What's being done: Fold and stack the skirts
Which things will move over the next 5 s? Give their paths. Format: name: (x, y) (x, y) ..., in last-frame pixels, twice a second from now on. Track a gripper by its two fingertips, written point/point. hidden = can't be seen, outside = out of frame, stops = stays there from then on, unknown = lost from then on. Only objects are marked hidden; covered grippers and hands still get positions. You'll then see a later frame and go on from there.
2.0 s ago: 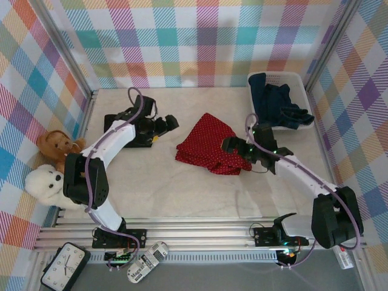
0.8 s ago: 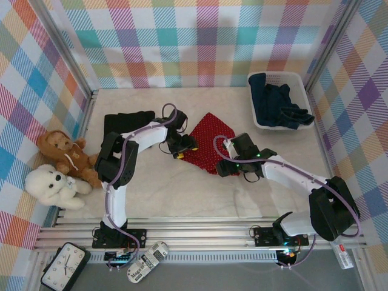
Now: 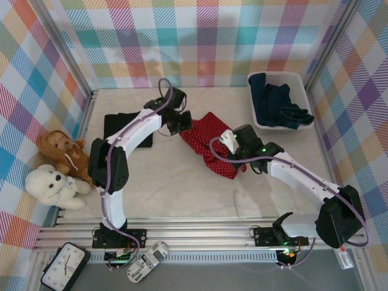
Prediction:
red polka dot skirt: (215, 144) (215, 113) (208, 120) (204, 133) (204, 133) (204, 133) (204, 133) (204, 133) (205, 136) (206, 139) (207, 141)
robot's left gripper: (190, 128)/(190, 128) (188, 64)/(188, 64) (171, 121)/(181, 118) (165, 145)/(183, 137) (169, 147)/(187, 138) (168, 144)/(186, 135) (166, 145)/(184, 136) (165, 145)/(183, 136) (170, 142)/(185, 135) (168, 141)/(179, 138) (173, 143)/(174, 143)
robot's right gripper: (231, 153)/(231, 153) (236, 105)/(237, 104) (222, 143)/(228, 133) (233, 152)/(253, 154) (234, 158)/(249, 162) (235, 157)/(248, 151) (239, 163)/(247, 154) (241, 161)/(244, 158) (242, 169)/(242, 169) (243, 174)/(243, 174) (243, 174)/(243, 174)

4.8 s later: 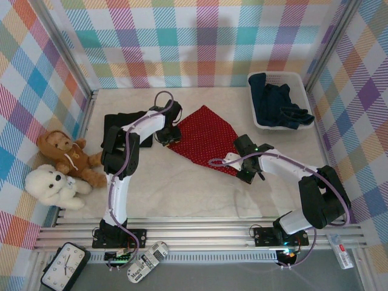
red polka dot skirt: (207, 141) (206, 140) (197, 132) (193, 118) (204, 106) (210, 113) (196, 137) (192, 147) stops
robot's left gripper: (169, 144)/(176, 142) (171, 138)/(171, 138) (157, 80)/(157, 80) (145, 62)/(145, 62) (158, 50)/(158, 50) (155, 63)/(155, 63) (149, 80)/(149, 80) (162, 85)/(175, 78) (149, 115)/(168, 105) (143, 144)/(162, 135) (138, 152)/(156, 141)
robot's right gripper: (243, 174)/(243, 174) (244, 169)/(244, 169) (247, 129)/(247, 129) (257, 110)/(257, 109) (267, 95)/(267, 95) (264, 106)/(264, 106) (262, 124)/(262, 124) (235, 118)/(246, 113) (237, 142)/(248, 144) (232, 149)/(233, 149) (220, 145)/(225, 147)

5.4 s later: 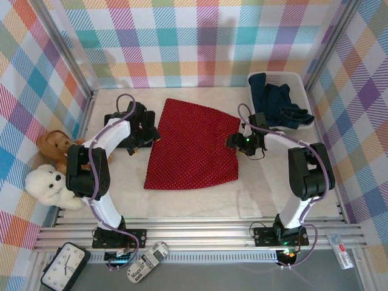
robot's left gripper: (137, 151)/(156, 140) (138, 150)/(156, 139) (137, 153)/(155, 142) (139, 166)/(152, 160) (149, 167)/(155, 164) (145, 163)/(145, 163) (147, 170)/(157, 166) (151, 168)/(151, 168) (141, 159)/(141, 159) (129, 169)/(143, 162) (135, 190)/(146, 182)
robot's right gripper: (227, 145)/(237, 150) (219, 145)/(219, 146) (223, 151)/(226, 154) (230, 164)/(239, 169) (229, 168)/(235, 171) (232, 167)/(232, 167) (231, 166)/(231, 166) (231, 166)/(231, 166) (229, 167)/(229, 167) (229, 169)/(236, 173) (225, 176)/(232, 181)

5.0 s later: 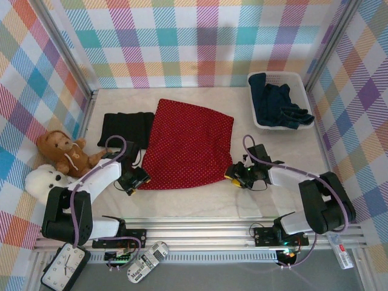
red polka dot skirt: (187, 145) (187, 148) (190, 154) (192, 137) (190, 129) (189, 127) (189, 127) (195, 138) (205, 154) stops
robot's left gripper: (135, 190)/(146, 182) (142, 190)/(144, 189) (142, 197)/(142, 196) (145, 120)/(145, 120) (156, 101)/(156, 100) (154, 105)/(169, 97) (167, 115)/(182, 104) (175, 130)/(190, 120) (180, 139)/(196, 128) (178, 135)/(194, 125) (176, 135)/(193, 127)
robot's right gripper: (225, 176)/(231, 181) (226, 176)/(227, 177) (236, 188)/(236, 188) (239, 139)/(239, 140) (236, 127)/(236, 128) (225, 118)/(238, 125) (202, 123)/(219, 129) (205, 138)/(222, 145) (210, 142)/(227, 147) (216, 134)/(233, 141) (230, 142)/(247, 148)

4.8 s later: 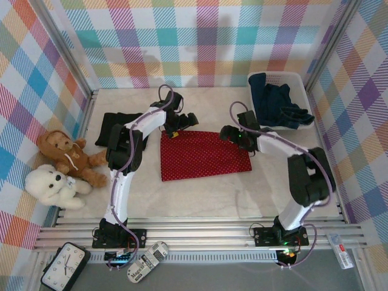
robot's left gripper: (178, 134)/(194, 125) (176, 137)/(193, 129) (176, 137)/(192, 129) (176, 138)/(192, 129) (175, 138)/(192, 129) (175, 138)/(191, 129) (176, 139)/(192, 131) (209, 129)/(221, 123) (220, 133)/(230, 126) stops
robot's right gripper: (224, 136)/(242, 143) (233, 149)/(250, 154) (234, 151)/(244, 152) (235, 153)/(235, 154) (241, 152)/(248, 155) (244, 156)/(246, 157) (245, 158)/(254, 162) (245, 165)/(254, 175) (242, 163)/(249, 173) (243, 163)/(250, 173) (245, 155)/(251, 165)

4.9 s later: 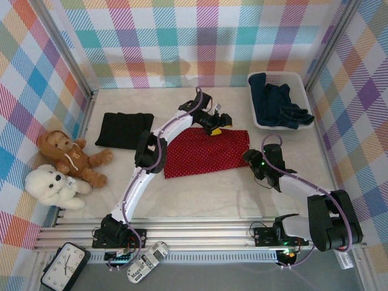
red polka dot skirt: (205, 151) (205, 151) (204, 151) (199, 152) (189, 150) (182, 156) (182, 157) (182, 158) (184, 160) (189, 170) (189, 170)
robot's left gripper: (220, 132)/(231, 126) (220, 132)/(231, 126) (220, 132)/(231, 126) (180, 130)/(197, 120) (159, 156)/(163, 154) (159, 156)/(161, 154) (158, 155)/(161, 153) (153, 143)/(158, 140) (169, 162)/(173, 160) (167, 150)/(175, 147) (161, 164)/(170, 159)
robot's right gripper: (245, 156)/(251, 165) (244, 156)/(250, 165) (245, 153)/(247, 155) (245, 153)/(245, 153) (205, 130)/(205, 130) (172, 170)/(172, 169) (170, 172)/(170, 171) (185, 139)/(187, 137) (193, 146)/(193, 146) (203, 163)/(211, 164) (198, 159)/(207, 159)

